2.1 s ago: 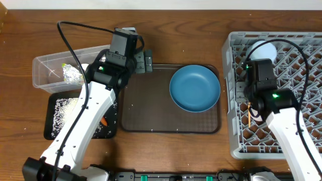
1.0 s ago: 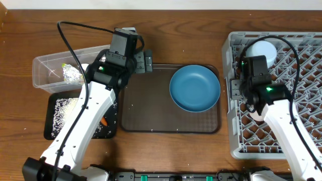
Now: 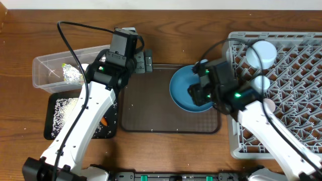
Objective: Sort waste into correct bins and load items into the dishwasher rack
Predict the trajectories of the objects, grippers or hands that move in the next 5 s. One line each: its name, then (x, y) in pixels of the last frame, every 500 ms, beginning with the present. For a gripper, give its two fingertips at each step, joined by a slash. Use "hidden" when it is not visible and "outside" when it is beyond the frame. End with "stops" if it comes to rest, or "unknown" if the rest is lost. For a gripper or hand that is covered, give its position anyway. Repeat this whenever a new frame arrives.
blue plate: (195, 88) (195, 88) (196, 85) (200, 70) (236, 54) (264, 56) (277, 62) (288, 67) (293, 71) (302, 78) (303, 86)
robot's right gripper: (187, 91)/(198, 87) (170, 101)/(180, 96) (175, 99)/(176, 99) (171, 89)/(171, 89) (216, 66)/(216, 66) (255, 66)/(255, 66) (286, 70)/(286, 70) (288, 69)/(288, 69) (296, 73)/(296, 73) (314, 81)/(314, 81) outside

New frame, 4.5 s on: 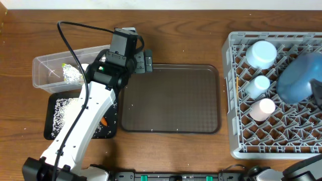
blue plate: (302, 78) (303, 86) (304, 93) (304, 100) (304, 100) (303, 98) stops
robot's right gripper: (314, 81)/(314, 81) outside outside outside (319, 60)/(319, 70) (315, 83)/outside (310, 83)/(317, 102) (311, 58)/(320, 59) (237, 68)/(237, 54) (198, 77)/(211, 76) (230, 76)/(258, 74)

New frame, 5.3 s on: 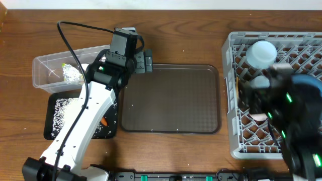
robot's right gripper: (241, 85)/(271, 83) (266, 145)/(305, 140) (283, 174)/outside (279, 172)/(320, 172) (271, 177)/(309, 177) (270, 177)/(309, 177) (279, 170)/(321, 170) (298, 169)/outside outside outside outside

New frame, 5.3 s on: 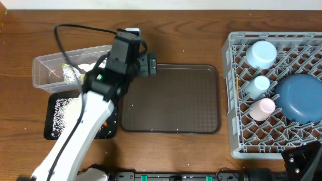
robot's left gripper: (125, 54)/(153, 56) (89, 60)/(122, 59) (75, 90)/(108, 88) (64, 68)/(100, 66) (39, 85)/(77, 84) (58, 98)/(90, 95) (56, 97)/(88, 96) (67, 96)/(96, 95) (69, 97)/(98, 96) (81, 97)/(107, 94) (88, 104)/(113, 100)
robot's right gripper: (320, 142)/outside (313, 135)/outside (314, 136)/outside (299, 122)/outside (288, 113)/outside (288, 113)/outside (286, 111)/outside (280, 107)/(320, 109) (270, 102)/(306, 104) (263, 98)/(298, 100) (249, 96)/(279, 98)

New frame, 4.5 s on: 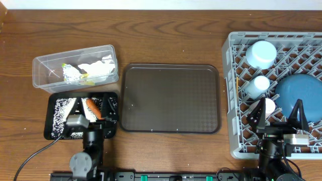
robot's left gripper: (81, 97)/(107, 94) (88, 104)/(113, 100) (91, 103)/(115, 100) (91, 104)/(115, 101) (91, 104)/(115, 101) (91, 104)/(115, 101) (90, 104)/(115, 101) (90, 104)/(115, 101) (91, 104)/(115, 101) (93, 104)/(118, 101) (92, 102)/(119, 103)
robot's right gripper: (263, 98)/(298, 100) (249, 96)/(279, 98) (246, 97)/(275, 99) (246, 97)/(275, 99) (244, 98)/(273, 100) (243, 99)/(272, 101) (241, 102)/(268, 104) stops

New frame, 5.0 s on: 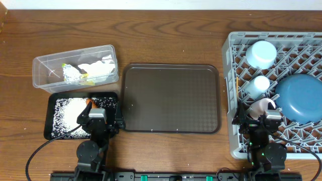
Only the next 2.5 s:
robot's left gripper: (92, 102)/(119, 103) (91, 102)/(118, 103) (85, 103)/(112, 102) stops

